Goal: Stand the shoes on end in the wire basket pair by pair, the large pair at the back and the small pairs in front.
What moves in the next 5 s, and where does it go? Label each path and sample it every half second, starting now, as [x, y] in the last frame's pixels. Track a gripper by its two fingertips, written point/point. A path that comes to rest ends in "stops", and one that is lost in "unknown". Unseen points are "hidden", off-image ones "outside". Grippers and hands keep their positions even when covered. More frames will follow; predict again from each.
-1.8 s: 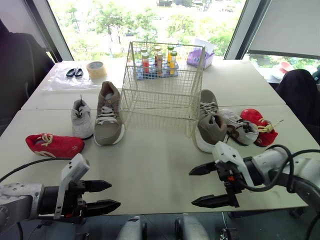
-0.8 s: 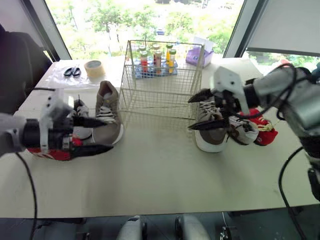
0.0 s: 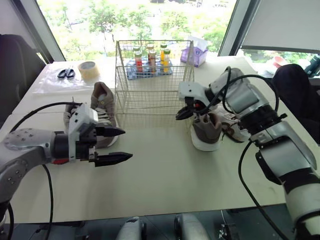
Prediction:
white wire basket: [154, 87] [153, 93] [151, 101] [145, 103] [143, 104] [149, 105] [148, 105] [148, 105] [149, 106] [147, 106] [146, 105]
large grey-brown sneaker: [206, 120] [206, 120] [206, 120] [205, 120] [206, 120] [210, 121] [208, 121] [207, 120] [206, 122] [203, 92] [199, 55]
large grey-brown sneaker: [103, 116] [104, 116] [104, 116] [100, 117] [98, 117] [101, 116] [100, 116] [99, 116] [99, 117] [98, 118] [96, 118]
small white sneaker: [233, 125] [233, 125] [234, 125] [233, 125] [233, 125] [239, 127] [237, 126] [236, 125] [235, 126] [234, 124] [234, 122]
left gripper: [126, 132]/[133, 155] [123, 131]/[131, 153] [122, 130]/[130, 151] [124, 124]/[131, 148] [126, 118]/[131, 144] [129, 117]/[131, 141] [146, 121]/[144, 146] [144, 123]/[145, 147] [142, 123]/[145, 146] [132, 95]/[137, 111] [121, 60]/[127, 67]
right gripper: [178, 113]/[175, 119] [178, 122]/[177, 127] [179, 133]/[178, 137] [175, 137]/[175, 148] [172, 137]/[172, 153] [187, 115]/[179, 132] [232, 107]/[211, 117] [225, 123]/[207, 126] [217, 123]/[210, 125] [218, 89]/[212, 93] [221, 46]/[215, 54]

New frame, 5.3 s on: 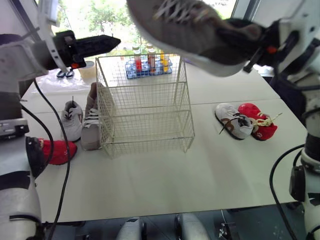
large grey-brown sneaker: [196, 32] [156, 57] [154, 65] [149, 30] [154, 16] [160, 14] [168, 16] [175, 11] [176, 31] [175, 52] [171, 72]
left gripper: [114, 39]/[121, 41] [118, 47]/[124, 49] [115, 62]/[122, 64] [108, 38]/[114, 37] [119, 31]/[124, 27] [128, 35]/[132, 30] [139, 57]/[143, 53] [146, 78]/[153, 77] [133, 97]/[143, 101] [122, 113]/[136, 121] [122, 112]/[136, 119]
right gripper: [222, 21]/[216, 31] [189, 49]/[185, 60] [189, 57]/[183, 69] [258, 0]/[230, 31] [215, 7]/[200, 15] [188, 10]/[180, 5] [194, 4]/[186, 2] [202, 7]/[195, 10] [192, 24]/[183, 34] [183, 40]/[174, 57] [182, 48]/[174, 73]

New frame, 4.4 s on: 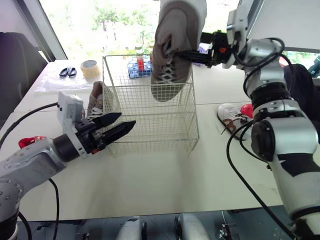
white wire basket: [150, 106] [150, 107] [150, 107] [151, 107] [153, 106] [154, 106] [156, 106] [157, 106] [159, 104] stops
large grey-brown sneaker: [177, 47] [171, 71] [172, 72] [176, 73] [179, 73] [180, 74] [182, 74] [182, 73] [187, 71] stops
large grey-brown sneaker: [97, 116] [95, 117] [95, 117] [98, 116] [100, 116] [101, 115] [103, 114] [101, 98] [92, 22] [122, 15] [140, 38]
small white sneaker: [236, 121] [234, 121] [234, 121] [237, 122] [239, 122] [240, 123] [241, 124] [242, 124] [244, 124] stops
small white sneaker: [74, 120] [73, 121] [73, 121] [75, 120] [77, 119] [78, 119] [80, 118] [80, 117] [82, 114] stops
left gripper: [122, 113]/[136, 121] [122, 112]/[137, 119] [122, 112]/[135, 119] [97, 96]/[110, 99] [81, 84]/[90, 86] [96, 95]/[100, 98] [101, 102]/[105, 105] [96, 90]/[101, 92] [72, 15]/[83, 17] [98, 0]/[112, 0] [121, 38]/[136, 35]
right gripper: [184, 38]/[174, 53] [180, 49]/[171, 73] [191, 45]/[183, 72] [216, 37]/[207, 64] [216, 61]/[213, 90] [186, 105]/[189, 137] [186, 99]/[183, 129] [190, 94]/[185, 122] [207, 83]/[203, 105] [217, 89]/[212, 110] [223, 91]/[215, 111]

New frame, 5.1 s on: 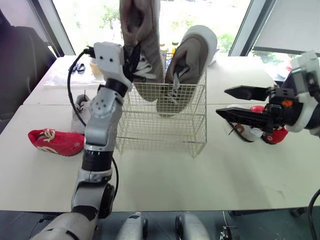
white wire basket: [159, 104] [159, 105] [158, 106] [162, 106] [157, 107] stops
large grey-brown sneaker: [186, 71] [185, 73] [183, 74] [189, 76] [181, 76] [179, 76] [178, 76] [177, 74] stops
large grey-brown sneaker: [143, 43] [138, 56] [133, 69] [137, 70] [130, 72] [128, 72] [127, 73] [125, 71] stops
small white sneaker: [245, 124] [244, 124] [243, 124] [247, 125] [241, 124] [240, 124] [239, 122] hidden [166, 49] [161, 56] [153, 73]
left gripper: [125, 47]/[139, 44] [119, 61]/[139, 62] [113, 74]/[138, 80] [105, 107]/[120, 117] [153, 137]/[164, 160] [158, 141]/[172, 163] [156, 142]/[170, 162] [124, 100]/[135, 109] [112, 71]/[123, 75] [106, 62]/[120, 65] [119, 74]/[128, 76]
right gripper: [224, 91]/[215, 110] [216, 94]/[208, 112] [209, 97]/[202, 115] [229, 106]/[215, 116] [267, 127]/[245, 129] [257, 124]/[239, 130] [250, 122]/[239, 128] [278, 24]/[266, 26] [214, 45]/[202, 54] [190, 56]/[179, 72] [181, 66]/[170, 84]

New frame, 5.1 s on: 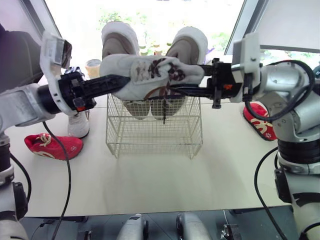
small white sneaker: [151, 77] [136, 56] [137, 38] [139, 20] [142, 16] [146, 23] [159, 30] [192, 48] [187, 88] [181, 103] [174, 111]
left gripper: [122, 77]/[130, 79] [109, 57]/[116, 58] [113, 45]/[119, 44] [117, 33]/[122, 29] [122, 33]/[127, 29] [127, 41]/[132, 37] [131, 58]/[137, 56] [130, 101]/[141, 108] [127, 119]/[139, 124] [123, 121]/[134, 126] [105, 115]/[118, 119]
right gripper: [179, 68]/[169, 87] [210, 48]/[198, 66] [193, 30]/[183, 39] [177, 11]/[167, 11] [172, 6]/[163, 3] [175, 10]/[166, 8] [184, 15]/[175, 16] [207, 34]/[199, 41] [196, 76]/[190, 87] [194, 85]/[188, 105] [207, 69]/[201, 93]

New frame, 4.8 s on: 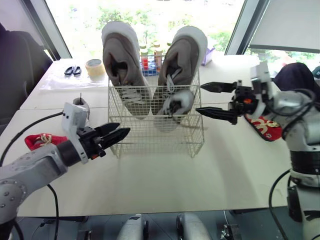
white wire basket: [155, 106] [154, 106] [157, 106] [156, 106] [158, 106] [160, 105] [162, 105] [164, 105] [167, 105] [169, 105] [170, 105]
large grey-brown sneaker: [179, 73] [178, 73] [182, 73] [180, 73] [183, 73] [185, 73] [188, 73] [190, 74] [193, 74] stops
large grey-brown sneaker: [126, 69] [124, 69] [128, 68] [127, 68] [130, 68] [133, 68] [135, 68] [141, 68] [145, 68] stops
small white sneaker: [174, 110] [175, 113] [178, 113] [177, 113] [179, 113] [181, 113] [183, 113] [185, 113] [188, 113] stops
small white sneaker: [79, 118] [78, 119] [80, 117] [79, 117] [81, 114] [83, 87] [89, 63] [111, 81] [133, 87] [145, 76] [147, 74]
left gripper: [120, 124]/[130, 128] [82, 103]/[99, 105] [70, 100]/[76, 103] [79, 111]/[82, 114] [80, 111]/[84, 116] [74, 86]/[82, 88] [73, 66]/[86, 63] [96, 85]/[108, 81] [116, 91]/[129, 89] [126, 80]/[138, 82] [130, 79]/[141, 82]
right gripper: [200, 86]/[195, 109] [218, 43]/[210, 69] [185, 114]/[192, 146] [182, 120]/[187, 153] [185, 117]/[188, 149] [190, 111]/[192, 139] [194, 107]/[195, 131] [197, 112]/[197, 136] [198, 121]/[198, 144] [198, 129]/[197, 150] [199, 129]/[198, 150]

